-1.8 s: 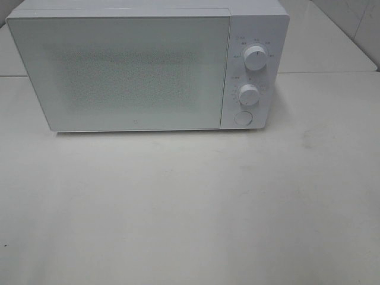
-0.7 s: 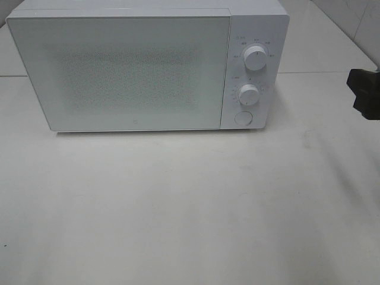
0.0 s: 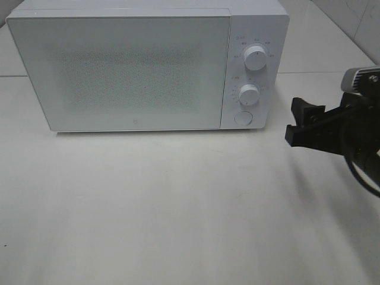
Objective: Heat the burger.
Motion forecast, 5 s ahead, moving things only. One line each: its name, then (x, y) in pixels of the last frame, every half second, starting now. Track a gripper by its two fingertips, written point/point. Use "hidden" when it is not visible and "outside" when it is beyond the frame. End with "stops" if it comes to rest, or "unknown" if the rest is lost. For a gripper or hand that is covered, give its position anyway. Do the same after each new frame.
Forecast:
right gripper: (293, 101)/(297, 100) (261, 134)/(266, 133) (252, 133)/(257, 133) (275, 126)/(279, 130) (270, 137)/(272, 142) (265, 140)/(266, 145) (253, 132)/(254, 137) (244, 122)/(244, 127) (240, 120)/(240, 124) (240, 117)/(240, 121) (239, 115)/(239, 119)

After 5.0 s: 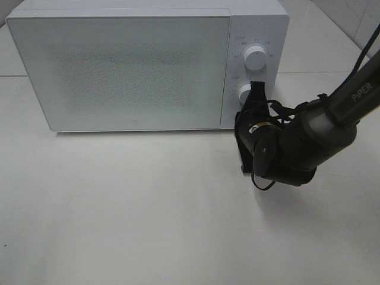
white microwave door: (125, 72) (125, 72) (101, 101) (77, 129) (67, 140) stops
right gripper: (239, 115)/(239, 119) (237, 115)/(237, 119) (238, 114)/(238, 118) (238, 113)/(238, 117) (243, 116)/(243, 120) (248, 121)/(249, 126) (238, 145)/(242, 149) (247, 169)/(250, 172) (257, 182)/(261, 185) (265, 185)/(268, 189) (270, 167)/(273, 171)

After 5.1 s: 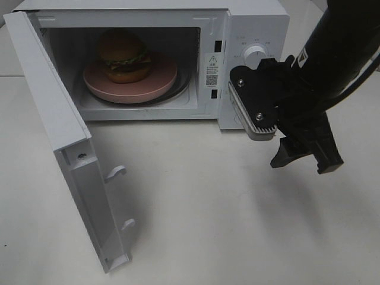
pink plate: (130, 77) (130, 77) (130, 77) (130, 77) (130, 77) (130, 77) (130, 77) (130, 77) (133, 77) (138, 78) (138, 83)
burger with lettuce: (123, 56) (123, 56) (123, 56) (123, 56) (123, 56) (123, 56) (123, 56) (123, 56) (127, 55) (132, 56) (130, 61)
right gripper: (271, 164)/(274, 167) (244, 134)/(246, 137) (212, 112)/(214, 116) (182, 113)/(184, 116) (165, 112)/(167, 117) (154, 110)/(155, 118) (144, 100)/(146, 116) (139, 90)/(140, 112) (138, 93)/(139, 108) (141, 98)/(141, 104) (147, 102)/(147, 108)

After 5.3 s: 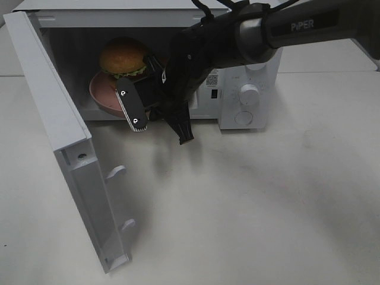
pink plate: (138, 87) (145, 91) (156, 102) (182, 118) (204, 126) (243, 137) (286, 148) (338, 144) (379, 135) (379, 128) hidden
burger with lettuce: (127, 65) (133, 68) (142, 79) (166, 93) (188, 97) (225, 103) (266, 111) (325, 104) (376, 96) hidden hidden
right gripper: (151, 106)/(151, 112) (165, 109)/(165, 115) (186, 119)/(185, 125) (218, 134)/(216, 141) (246, 148)/(244, 155) (281, 170)/(282, 180) (317, 195)/(323, 207) outside outside outside outside

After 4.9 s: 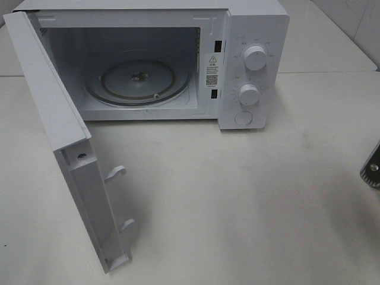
right gripper: outside outside outside outside (379, 208)/(374, 219) (378, 201)/(365, 213) (379, 187)/(367, 199) outside outside outside outside

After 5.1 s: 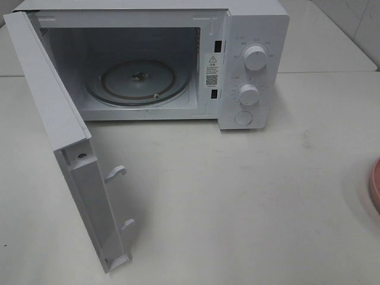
white microwave door: (67, 140) (67, 140) (67, 140) (67, 140) (67, 140) (67, 140) (67, 140) (68, 140) (70, 139) (84, 129) (120, 94)
left gripper: outside outside outside outside outside outside outside outside outside (47, 96)/(49, 100) (86, 87)/(89, 91)

